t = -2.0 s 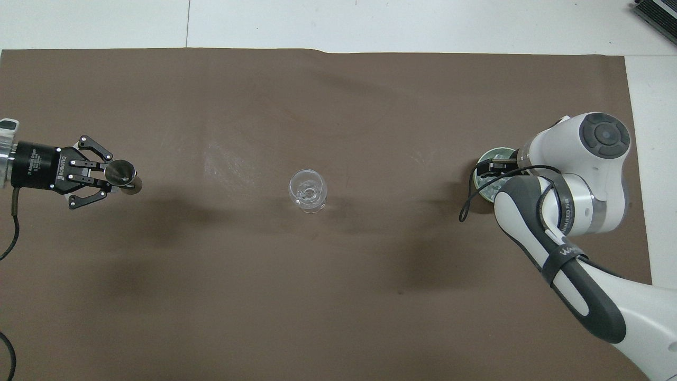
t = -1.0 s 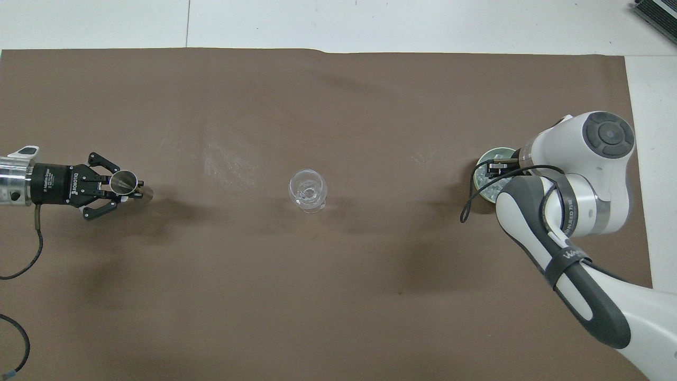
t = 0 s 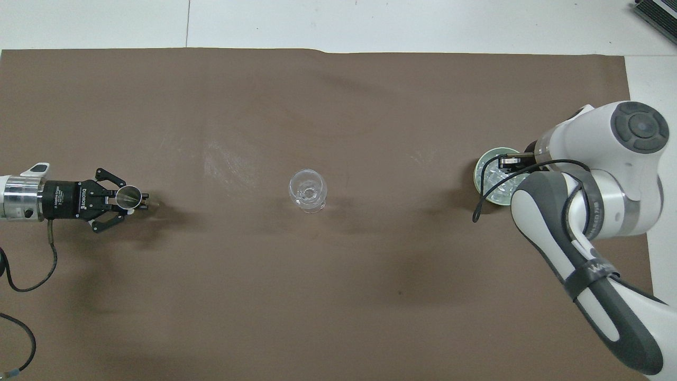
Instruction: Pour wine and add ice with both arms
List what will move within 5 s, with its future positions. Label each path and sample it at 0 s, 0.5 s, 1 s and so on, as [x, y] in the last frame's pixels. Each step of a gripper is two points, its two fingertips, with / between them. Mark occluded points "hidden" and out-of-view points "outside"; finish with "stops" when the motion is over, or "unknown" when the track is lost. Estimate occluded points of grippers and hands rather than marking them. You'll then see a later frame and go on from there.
metal jigger: [135, 200] [137, 200] [142, 200] [145, 199] stops
robot's left gripper: [145, 195]/[145, 204] [146, 195]/[146, 203] [150, 194]/[149, 203] [153, 194]/[153, 202] [156, 193]/[156, 202] [158, 194]/[158, 202] [158, 194]/[158, 202] [157, 193]/[157, 203] [154, 185]/[154, 211] [149, 181]/[148, 218] [134, 187]/[130, 224]
robot's right gripper: [516, 169]/[507, 169] [530, 165]/[520, 165] [549, 160]/[537, 160] [556, 160]/[544, 160] [508, 159]/[495, 159] [453, 161]/[440, 160] [393, 155]/[381, 153] [357, 164]/[345, 163] [333, 174]/[321, 174] [321, 182]/[310, 182] [319, 183]/[309, 184]

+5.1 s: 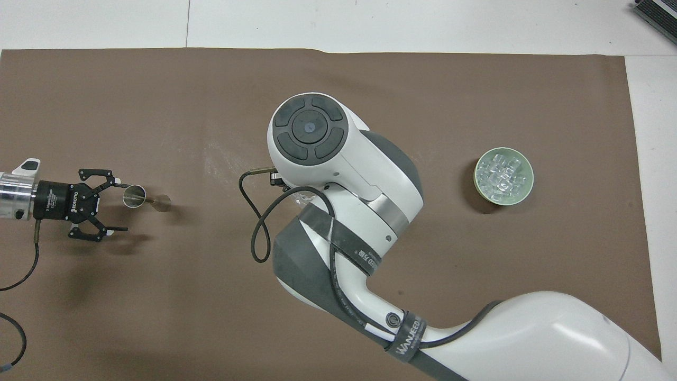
robot's left gripper: [131, 187]/[125, 224] [105, 168]/[97, 206] [81, 146]/[67, 186] [70, 125]/[49, 164] [58, 118]/[29, 156] [46, 121]/[6, 153] [52, 136]/[0, 153] [73, 164]/[16, 168] [106, 187]/[49, 184] [85, 184]/[27, 181] [71, 183]/[13, 183]
robot's right gripper: [318, 182]/[307, 182] [311, 183]/[300, 184] [312, 182]/[302, 183] [315, 184]/[303, 185] [312, 186]/[299, 187] [322, 187]/[298, 189] [350, 175]/[312, 176] [417, 158]/[362, 152] [511, 157]/[451, 146] [580, 172]/[518, 160] [653, 186]/[586, 174]

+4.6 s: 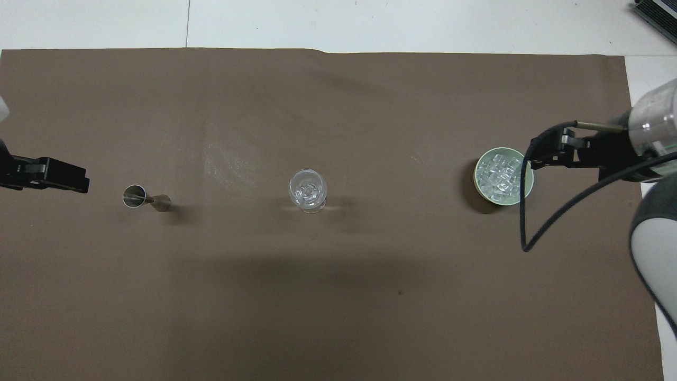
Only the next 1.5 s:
robot's left gripper: [84, 184]/[25, 182] [70, 184]/[12, 184] [63, 185]/[6, 183] [57, 185]/outside
robot's right gripper: [597, 174]/[534, 162] [666, 188]/[599, 175] [670, 188]/[604, 174] [670, 196]/[604, 183]

